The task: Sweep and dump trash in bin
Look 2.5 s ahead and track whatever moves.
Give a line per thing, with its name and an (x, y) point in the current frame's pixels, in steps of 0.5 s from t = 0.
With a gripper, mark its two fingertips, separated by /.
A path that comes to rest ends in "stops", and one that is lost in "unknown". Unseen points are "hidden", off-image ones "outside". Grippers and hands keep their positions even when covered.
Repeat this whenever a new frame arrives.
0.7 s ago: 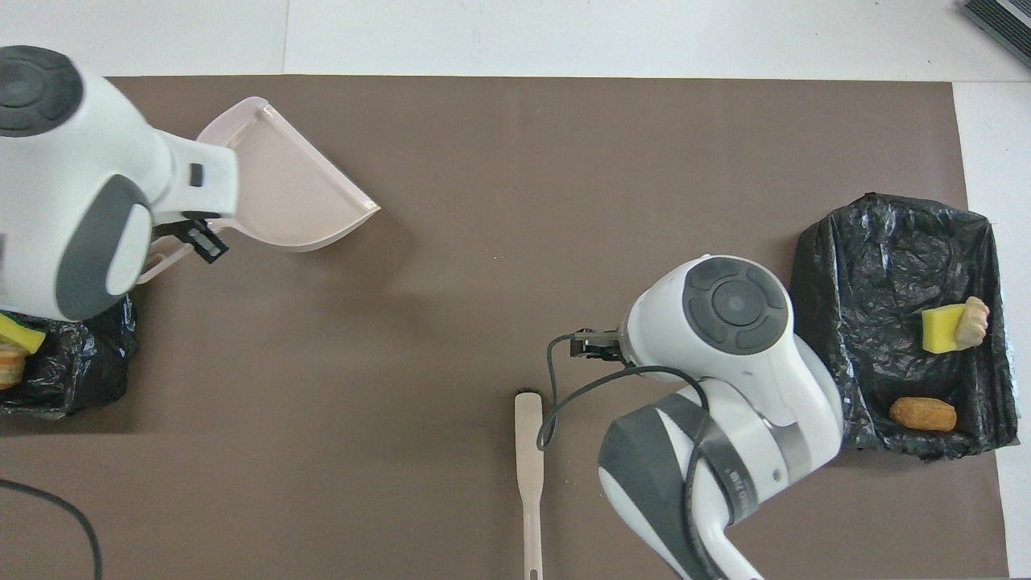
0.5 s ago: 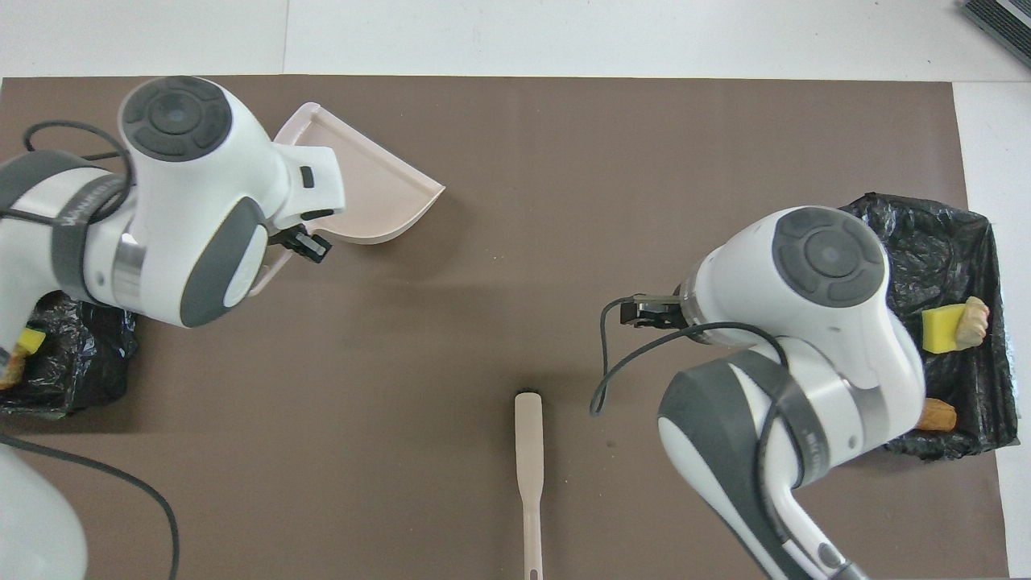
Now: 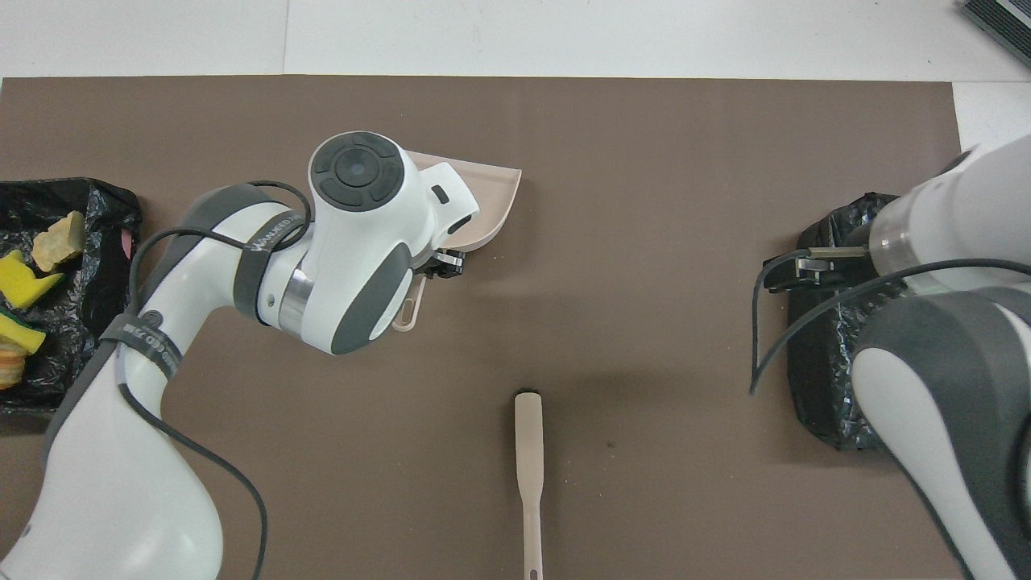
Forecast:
beige dustpan: (451, 211) (517, 209) stops
robot's left gripper: (442, 270)/(420, 266) (531, 261)/(510, 261) (545, 264)/(515, 266) (532, 263)/(469, 264) (342, 289)/(260, 288) (138, 316)/(37, 308)
robot's right gripper: (871, 283)/(789, 279) outside/(951, 304) outside/(979, 323) outside/(984, 321) outside/(981, 313) outside/(981, 313)

